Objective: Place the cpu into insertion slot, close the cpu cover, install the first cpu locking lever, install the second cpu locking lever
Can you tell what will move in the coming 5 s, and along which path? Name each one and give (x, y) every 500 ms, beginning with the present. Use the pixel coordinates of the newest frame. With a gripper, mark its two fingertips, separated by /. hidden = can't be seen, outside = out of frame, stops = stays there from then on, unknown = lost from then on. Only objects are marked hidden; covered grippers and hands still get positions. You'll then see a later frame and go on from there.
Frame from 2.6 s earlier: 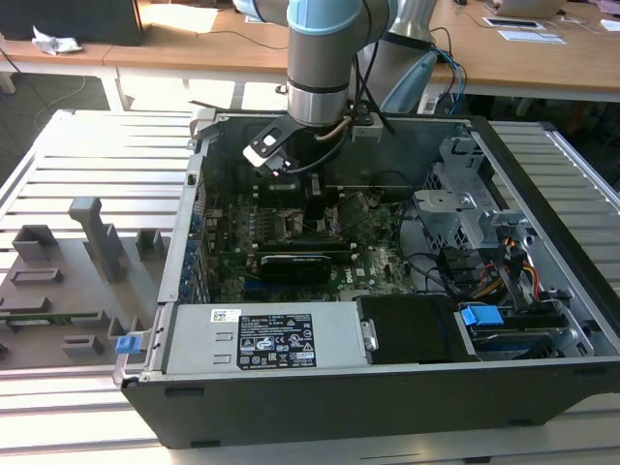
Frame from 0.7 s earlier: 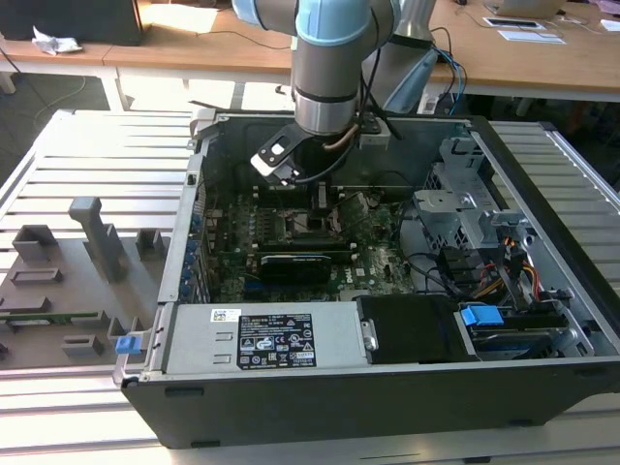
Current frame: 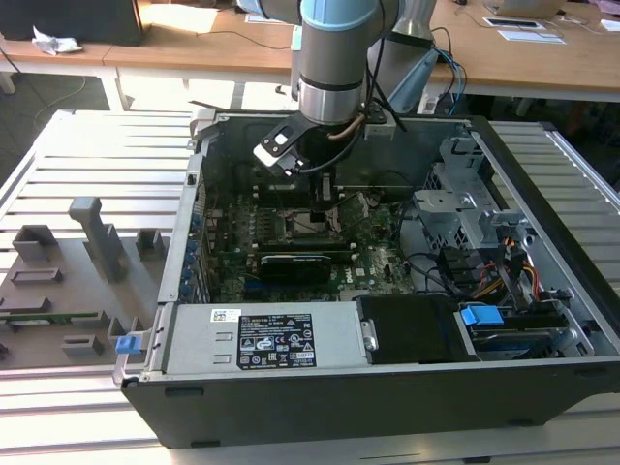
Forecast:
black robot gripper: (318, 221)/(318, 216) (318, 213)/(318, 208) (319, 206)/(319, 201) (320, 202)/(320, 197) (320, 197)/(320, 192) (321, 193)/(321, 188) (321, 186)/(321, 182) (322, 184)/(322, 179) (322, 184)/(322, 179) (322, 184)/(322, 179) (329, 185)/(329, 180)

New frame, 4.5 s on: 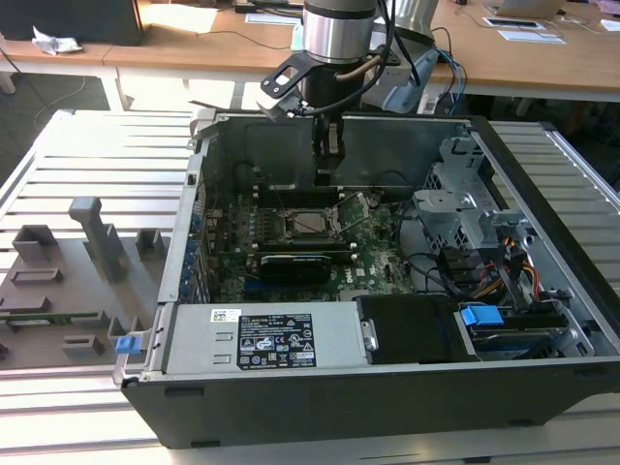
black robot gripper: (322, 184)/(322, 179) (329, 185)/(329, 180) (337, 185)/(337, 180) (345, 186)/(345, 181) (354, 186)/(354, 181) (362, 187)/(362, 182) (367, 188)/(367, 183) (370, 191)/(370, 186) (372, 193)/(372, 189) stops

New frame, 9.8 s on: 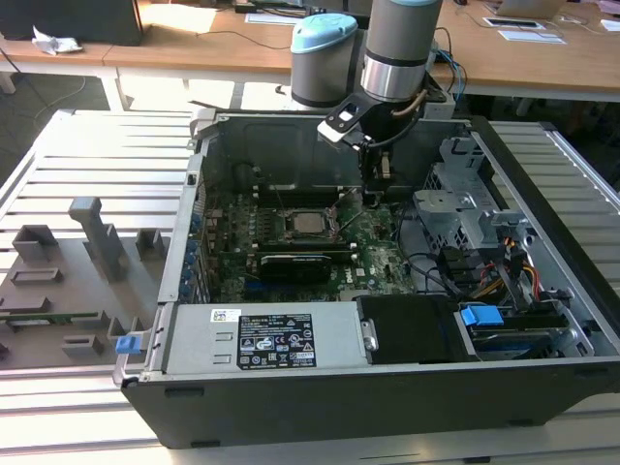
metal cpu cover frame: (346, 209) (343, 209) (340, 209) (337, 209) (333, 208) (321, 216) (310, 224) stops
black robot gripper: (368, 205)/(368, 201) (363, 205)/(363, 200) (358, 205)/(358, 200) (353, 204)/(353, 199) (348, 204)/(348, 199) (343, 203)/(343, 199) (337, 204)/(337, 199) (329, 204)/(329, 200) (313, 206)/(313, 201) (305, 209)/(305, 204) (301, 211)/(301, 206)

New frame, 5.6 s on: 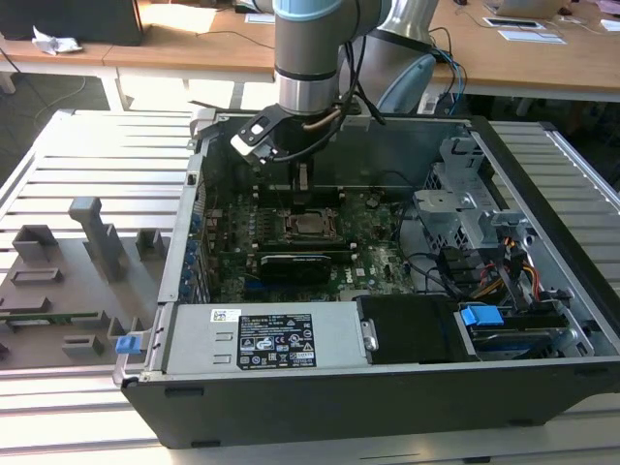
black robot gripper: (298, 213)/(298, 208) (297, 215)/(297, 210) (295, 217)/(295, 212) (291, 218)/(291, 214) (287, 220)/(287, 215) (288, 221)/(288, 216) (289, 222)/(289, 217) (294, 221)/(294, 216) (299, 220)/(299, 216) (308, 219)/(308, 215) (316, 214)/(316, 210)

